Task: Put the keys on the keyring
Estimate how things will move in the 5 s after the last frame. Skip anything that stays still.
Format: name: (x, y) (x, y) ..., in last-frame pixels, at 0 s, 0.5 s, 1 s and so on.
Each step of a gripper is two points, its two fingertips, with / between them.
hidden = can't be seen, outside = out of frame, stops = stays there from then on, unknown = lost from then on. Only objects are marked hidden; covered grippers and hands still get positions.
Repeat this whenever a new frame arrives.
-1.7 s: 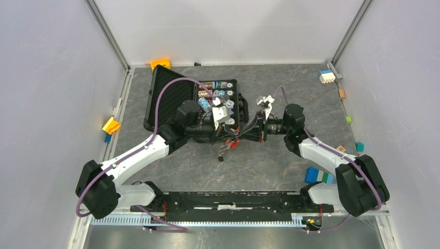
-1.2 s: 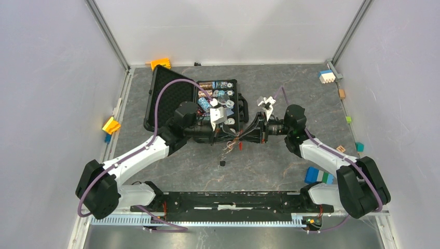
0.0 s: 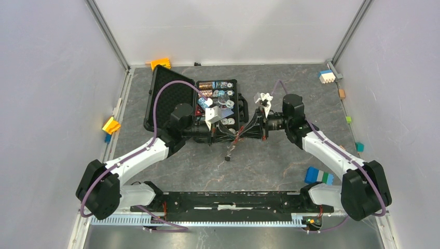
keyring with chain and attached keys: (232, 146) (234, 151) (234, 148) (232, 149) (227, 150) stops
key with red tag: (239, 134) (243, 140) (247, 148) (256, 162) (256, 163) (256, 163) (256, 163) (256, 162) (255, 161) (253, 157) (244, 146)
robot's left gripper: (236, 137)/(236, 137) (235, 137)/(235, 137) (235, 137)/(235, 137) (233, 137)/(233, 137) (228, 137)/(228, 137) (225, 140)/(225, 140) (225, 140)/(225, 140) (224, 140)/(224, 140) (224, 140)/(224, 140) (224, 140)/(224, 140) (228, 138)/(228, 138)
robot's right gripper: (239, 135)/(239, 135) (240, 136)/(240, 136) (239, 129)/(239, 129) (246, 132)/(247, 129) (256, 158)/(257, 147) (257, 162)/(255, 152) (255, 161)/(253, 154) (253, 160)/(252, 155) (252, 157)/(252, 157) (252, 152)/(252, 152) (244, 144)/(244, 144)

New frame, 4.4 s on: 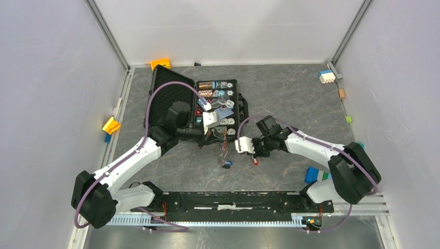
keyring with chain and attached keys: (224, 151) (227, 151) (232, 148) (233, 147) (233, 145) (231, 141) (233, 147) (232, 148) (235, 146) stops
key with red tag: (255, 160) (246, 148) (238, 141) (236, 138) (235, 136) (238, 138) (238, 137) stops
robot's left gripper: (224, 140)/(224, 140) (227, 139)/(227, 139) (232, 134)/(232, 134) (235, 132)/(235, 132) (233, 130)/(233, 130) (232, 127)/(232, 127) (234, 134)/(234, 134) (234, 136)/(234, 136) (236, 131)/(236, 131) stops
robot's right gripper: (253, 155)/(253, 155) (246, 146)/(246, 146) (238, 137)/(238, 137) (237, 130)/(237, 130) (237, 133)/(237, 133) (238, 133)/(238, 133) (238, 133)/(238, 133) (241, 132)/(241, 132) stops

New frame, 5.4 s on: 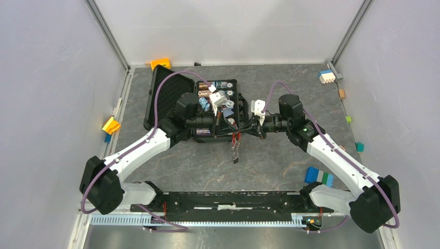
keyring with chain and attached keys: (235, 145) (234, 144) (231, 141) (231, 139) (233, 136) (234, 131) stops
key with red tag: (239, 134) (238, 134) (237, 134) (238, 133) (238, 129) (240, 124) (240, 122) (239, 121) stops
robot's left gripper: (236, 130)/(236, 130) (237, 130)/(237, 130) (237, 127)/(237, 127) (237, 124)/(237, 124) (237, 121)/(237, 121) (240, 118)/(240, 118) (239, 114)/(239, 114) (238, 111)/(238, 111) stops
robot's right gripper: (239, 130)/(239, 130) (238, 131)/(238, 131) (238, 131)/(238, 131) (237, 128)/(237, 128) (238, 124)/(238, 124) (240, 120)/(240, 120) (240, 117)/(240, 117) (240, 115)/(240, 115) (239, 116)/(239, 116) stops

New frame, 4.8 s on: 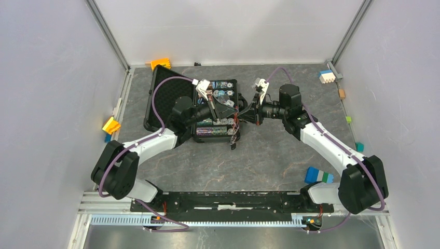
keyring with chain and attached keys: (235, 131) (235, 125) (236, 126) (236, 133) (236, 138) stops
key with red tag: (236, 121) (237, 117) (238, 119) (239, 126) (239, 131) (238, 132) (238, 133) (238, 133) (236, 132) (237, 132) (240, 131)
robot's left gripper: (236, 109)/(236, 109) (236, 106)/(236, 106) (236, 108)/(236, 108) (236, 115)/(236, 115) (238, 121)/(238, 121) stops
robot's right gripper: (237, 116)/(237, 116) (238, 119)/(239, 117) (243, 119)/(244, 115) (243, 120)/(243, 115) (241, 127)/(240, 122) (240, 127)/(240, 124) (239, 128)/(239, 125) (239, 127)/(239, 126) (239, 125)/(239, 125) stops

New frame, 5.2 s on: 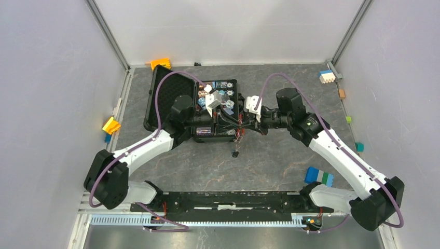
robot's left gripper: (239, 123)/(239, 125) (236, 123)/(237, 129) (234, 125)/(234, 133) (233, 126)/(232, 135) (239, 123)/(239, 130) (240, 124)/(240, 131) (235, 128)/(234, 135) (238, 128)/(237, 136) (239, 126)/(239, 132) stops

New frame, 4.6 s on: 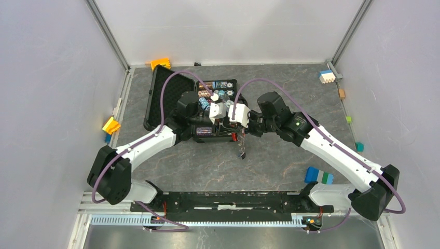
key with red tag: (235, 135) (237, 135) (237, 135) (241, 136) (246, 136) stops

